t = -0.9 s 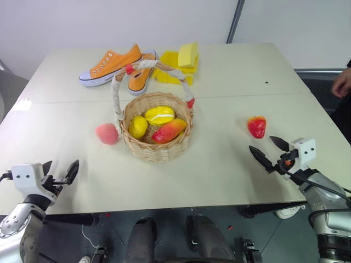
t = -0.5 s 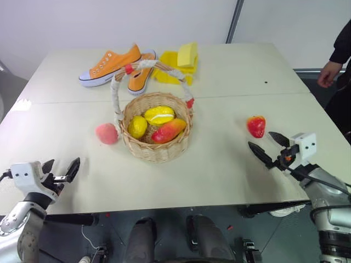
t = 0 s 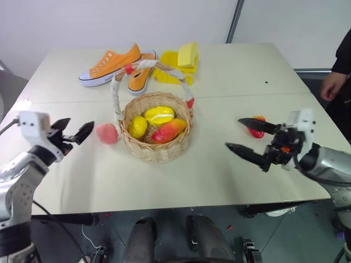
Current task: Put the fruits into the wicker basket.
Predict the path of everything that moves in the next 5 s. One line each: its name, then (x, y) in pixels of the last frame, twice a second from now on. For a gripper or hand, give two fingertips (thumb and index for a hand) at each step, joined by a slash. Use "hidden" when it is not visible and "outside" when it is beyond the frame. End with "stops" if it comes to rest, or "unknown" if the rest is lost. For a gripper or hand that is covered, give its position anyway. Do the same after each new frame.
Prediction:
pink peach: (108, 134) (98, 133) (88, 133) (128, 118) (161, 135) (157, 134) (156, 134) (155, 134) (151, 135) (142, 136) (162, 113)
red and yellow wax apple: (256, 127) hidden hidden hidden (256, 127) (256, 127) (219, 123) (173, 115) (146, 116) (141, 118) (160, 95)
wicker basket: (156, 119) (156, 119) (156, 119) (163, 118) (157, 119) (156, 119) (153, 119) (152, 119) (154, 119) (151, 120) (177, 98)
yellow lemon: (138, 127) (138, 127) (138, 127) (144, 125) (139, 125) (138, 127) (136, 127) (135, 128) (135, 128) (133, 128) (155, 107)
yellow starfruit: (160, 115) (160, 115) (160, 115) (166, 115) (160, 115) (160, 115) (157, 115) (157, 115) (159, 115) (157, 115) (178, 102)
red-orange mango: (169, 131) (169, 131) (169, 131) (175, 130) (172, 130) (171, 130) (168, 130) (167, 130) (168, 130) (166, 130) (186, 118)
left gripper: (70, 118)/(94, 122) (72, 122)/(93, 126) (73, 125)/(93, 131) (117, 107)/(135, 121) (154, 106)/(171, 125) (163, 119)/(176, 145) (139, 123)/(153, 145) (118, 128)/(133, 146) (116, 129)/(132, 147) (121, 125)/(137, 144) (132, 117)/(149, 136)
right gripper: (225, 144)/(238, 120) (212, 149)/(222, 120) (198, 154)/(206, 121) (201, 143)/(210, 111) (229, 119)/(249, 103) (251, 127)/(265, 120) (211, 128)/(227, 115) (163, 124)/(180, 107) (159, 133)/(175, 109) (171, 108)/(188, 95) (208, 84)/(219, 81)
human hand: (322, 97)/(328, 100) (329, 98)/(334, 102) (335, 100)/(340, 103) (340, 103)/(345, 107) (331, 96)/(336, 100) (330, 95)/(334, 99) (328, 94)/(333, 99) (329, 94)/(335, 99) (331, 95)/(337, 100) (328, 95)/(334, 100) (331, 97)/(337, 101)

